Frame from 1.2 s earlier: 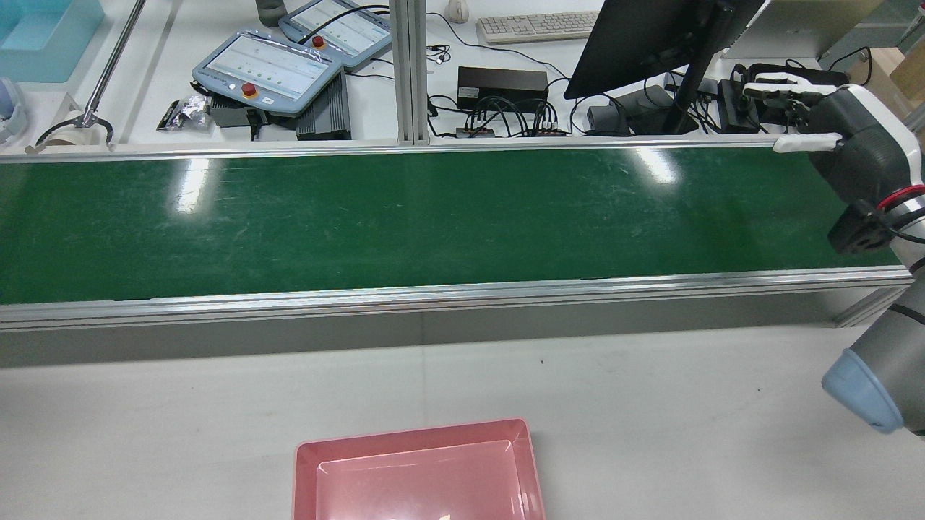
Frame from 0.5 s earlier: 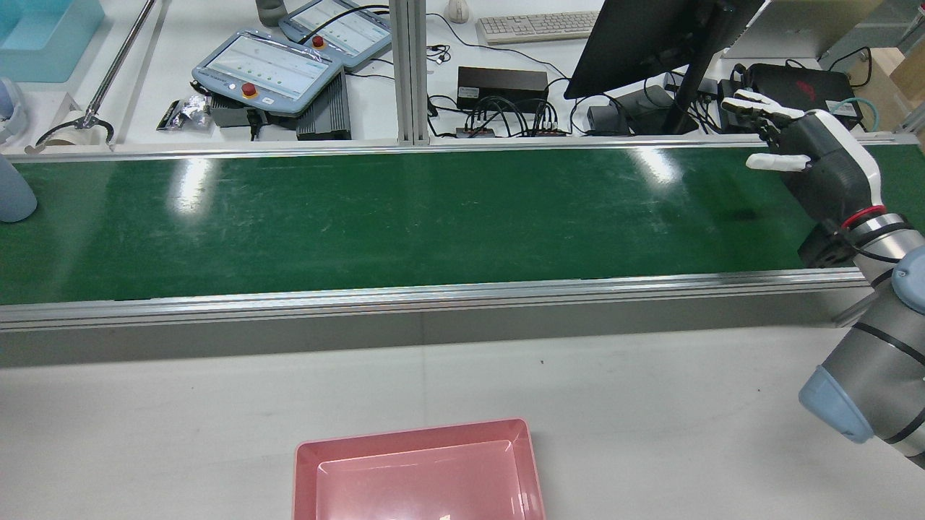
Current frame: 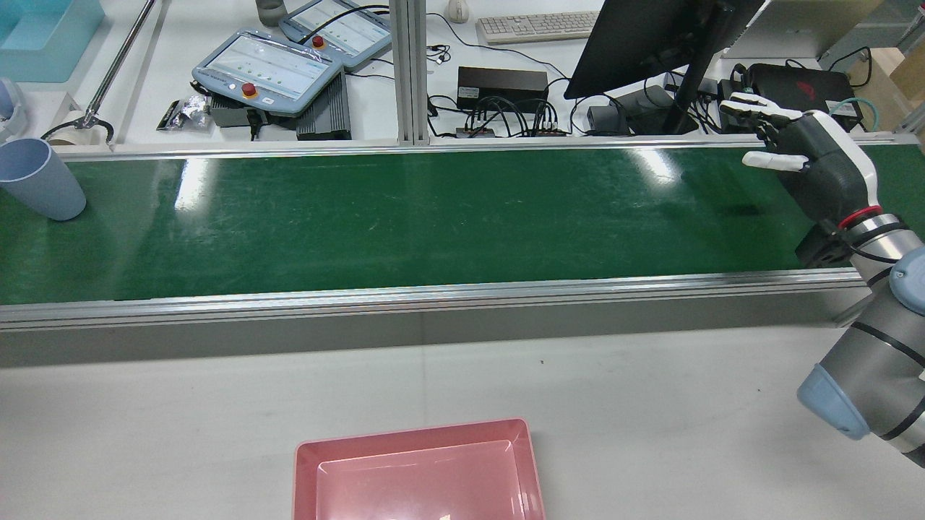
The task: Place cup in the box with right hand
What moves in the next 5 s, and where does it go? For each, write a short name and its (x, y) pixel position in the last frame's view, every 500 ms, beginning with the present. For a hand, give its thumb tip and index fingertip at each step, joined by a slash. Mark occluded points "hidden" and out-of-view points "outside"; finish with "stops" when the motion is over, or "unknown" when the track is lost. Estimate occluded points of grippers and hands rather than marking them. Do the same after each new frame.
blue plastic cup: (42, 179) (122, 177) (177, 175) (262, 173) (357, 171) (392, 169) (478, 166) (534, 165) (590, 163) (645, 157) (701, 151)
right robot hand: (744, 159)/(720, 104) (728, 148)/(710, 101) (726, 148)/(711, 100) (722, 157)/(709, 104) (713, 171)/(697, 121) (707, 168)/(695, 120) (707, 169)/(689, 117) (706, 176)/(684, 122) (706, 180)/(684, 124) (707, 179)/(692, 124) (708, 177)/(701, 123)

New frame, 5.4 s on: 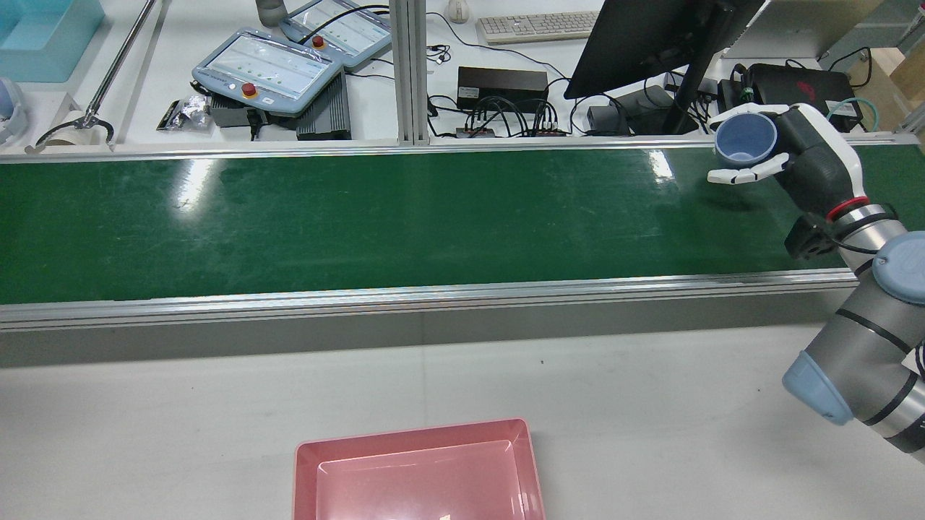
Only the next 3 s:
blue plastic cup: (740, 147) (748, 118) (649, 180) (561, 315) (474, 449) (422, 490) (418, 477)
right robot hand: (708, 176)/(707, 123) (719, 145)/(713, 97) (618, 224)/(598, 162) (536, 365)/(506, 296) (453, 505)/(413, 430) (457, 495)/(403, 374) (554, 383)/(480, 267)

